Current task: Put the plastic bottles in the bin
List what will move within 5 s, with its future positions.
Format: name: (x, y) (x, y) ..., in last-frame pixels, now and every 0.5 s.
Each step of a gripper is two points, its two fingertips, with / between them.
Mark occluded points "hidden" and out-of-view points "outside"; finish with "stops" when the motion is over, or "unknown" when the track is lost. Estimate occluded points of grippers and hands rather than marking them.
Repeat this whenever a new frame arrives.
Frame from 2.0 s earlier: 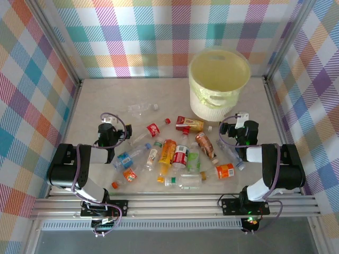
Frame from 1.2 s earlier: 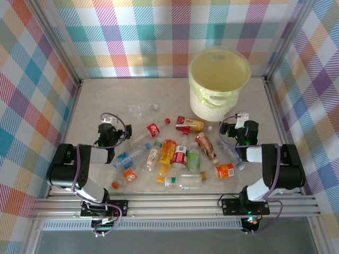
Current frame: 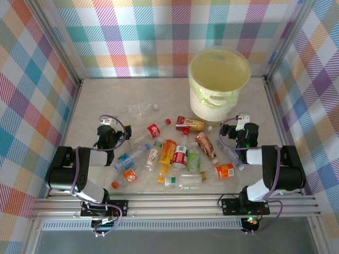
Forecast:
brown coffee bottle: (207, 147) (207, 147) (207, 147) (207, 147) (207, 147) (207, 147) (206, 147) (206, 147) (205, 148) (202, 143) (199, 139)
robot's left gripper: (109, 126)/(126, 125) (103, 119)/(122, 117) (118, 118)/(135, 114) (143, 123)/(155, 124) (141, 124)/(152, 130) stops
robot's right gripper: (224, 122)/(241, 122) (229, 117)/(248, 118) (223, 125)/(240, 129) (215, 135)/(231, 137) (206, 140)/(219, 140) (203, 143)/(215, 142) (199, 141)/(211, 139) (198, 139)/(210, 137) (198, 139)/(208, 137) (198, 137)/(208, 134) (194, 127)/(204, 124)

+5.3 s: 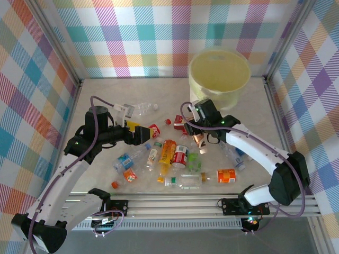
brown coffee bottle: (198, 136) (191, 116) (193, 90) (204, 67) (213, 64) (214, 74) (214, 80) (213, 84) (213, 86) hidden hidden
robot's left gripper: (140, 126)/(152, 131) (139, 126)/(151, 133) (132, 124)/(144, 132) (130, 120)/(142, 130) (132, 120)/(144, 129) (136, 122)/(147, 130) (137, 123)/(148, 131) (137, 124)/(149, 132) (137, 124)/(149, 132) (137, 124)/(149, 132) (132, 124)/(147, 131)
robot's right gripper: (188, 126)/(198, 121) (183, 106)/(194, 101) (186, 79)/(199, 73) (199, 47)/(213, 44) (210, 49)/(223, 47) (210, 66)/(222, 64) (208, 79)/(218, 78) (208, 84)/(218, 84) (207, 87)/(217, 87) (206, 85)/(218, 85) (209, 77)/(223, 77)

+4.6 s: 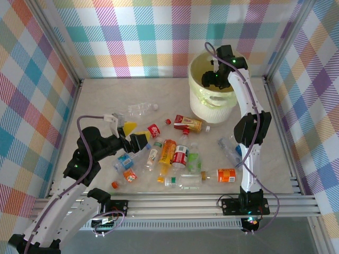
clear unlabeled bottle with white cap: (142, 109) (142, 109) (142, 109) (142, 109) (142, 109) (141, 109) (140, 110) (139, 111) (144, 111) (157, 109) (171, 108)
robot's left gripper: (137, 125)/(149, 133) (130, 124)/(145, 131) (126, 119)/(144, 127) (131, 110)/(147, 121) (130, 106)/(145, 115) (133, 103)/(146, 113) (133, 106)/(146, 115) (131, 116)/(143, 123) (133, 116)/(142, 120) (139, 104)/(149, 104) (169, 120)/(176, 122)
robot's right gripper: (206, 84)/(219, 84) (211, 73)/(225, 73) (215, 81)/(230, 80) (204, 111)/(217, 106) (200, 123)/(209, 119) (201, 127)/(210, 123) (201, 128)/(211, 125) (201, 129)/(211, 126) (201, 130)/(211, 127) (201, 125)/(211, 125) (194, 119)/(202, 121)

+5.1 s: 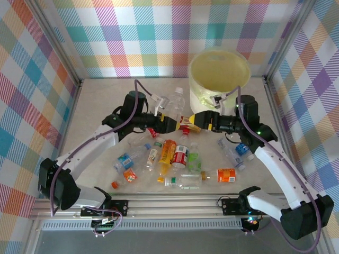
clear unlabeled bottle with white cap: (174, 107) (184, 115) (188, 118) (194, 107) (202, 90) (211, 73) (218, 66) (222, 68) (222, 75) (220, 81) hidden
robot's left gripper: (173, 122)/(179, 125) (187, 131)/(192, 136) (189, 132)/(194, 137) (185, 129)/(194, 139) (173, 118)/(183, 131) (161, 115)/(172, 126) (156, 118)/(169, 128) (152, 121)/(167, 130) (152, 122)/(167, 128) (152, 125)/(169, 132) (151, 130)/(168, 138)
robot's right gripper: (190, 119)/(198, 122) (183, 119)/(190, 122) (184, 119)/(189, 120) (188, 114)/(194, 115) (200, 99)/(210, 97) (203, 73)/(216, 71) (212, 64)/(225, 62) (216, 74)/(228, 73) (215, 83)/(226, 83) (214, 87)/(225, 88) (212, 87)/(227, 87)

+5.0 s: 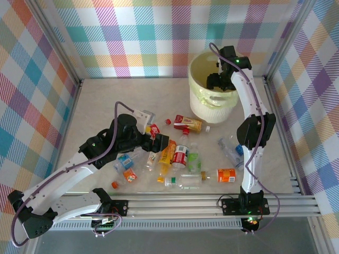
clear bottle with green label: (194, 159) (194, 159) (194, 159) (194, 159) (194, 159) (194, 159) (194, 159) (192, 155) (190, 151) (187, 147) (184, 149)
robot's left gripper: (151, 130)/(168, 138) (149, 134)/(166, 143) (152, 136)/(168, 145) (152, 137)/(167, 147) (152, 138)/(166, 151) (151, 142)/(165, 154) (151, 142)/(165, 155) (151, 143)/(165, 154) (153, 144)/(169, 147) (165, 142)/(179, 139) (172, 145)/(185, 141)
robot's right gripper: (212, 87)/(227, 87) (214, 77)/(233, 78) (221, 85)/(241, 88) (219, 113)/(238, 118) (204, 146)/(221, 151) (195, 160)/(211, 163) (188, 162)/(202, 165) (189, 163)/(200, 165) (190, 157)/(199, 158) (183, 154)/(191, 153) (181, 156)/(188, 154)

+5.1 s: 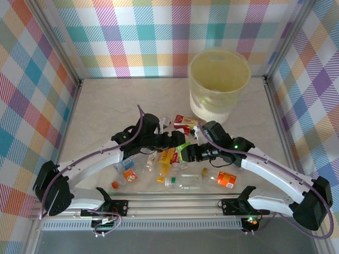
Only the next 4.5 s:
clear bottle with green label: (183, 149) (182, 147) (182, 147) (180, 143) (179, 139) (179, 132) (181, 119) (189, 98) (201, 69) (206, 65)
robot's left gripper: (174, 145)/(186, 141) (178, 145)/(188, 140) (179, 144)/(187, 140) (178, 143)/(185, 139) (177, 141)/(184, 138) (172, 132)/(176, 128) (171, 129)/(175, 127) (182, 93)/(188, 91) (194, 60)/(201, 57) (198, 64)/(205, 61)
robot's right gripper: (181, 156)/(188, 154) (180, 154)/(187, 152) (179, 153)/(187, 152) (179, 153)/(186, 152) (176, 153)/(188, 151) (176, 147)/(185, 147) (181, 144)/(190, 145) (193, 144)/(206, 142) (196, 146)/(209, 142) (199, 148)/(213, 144)

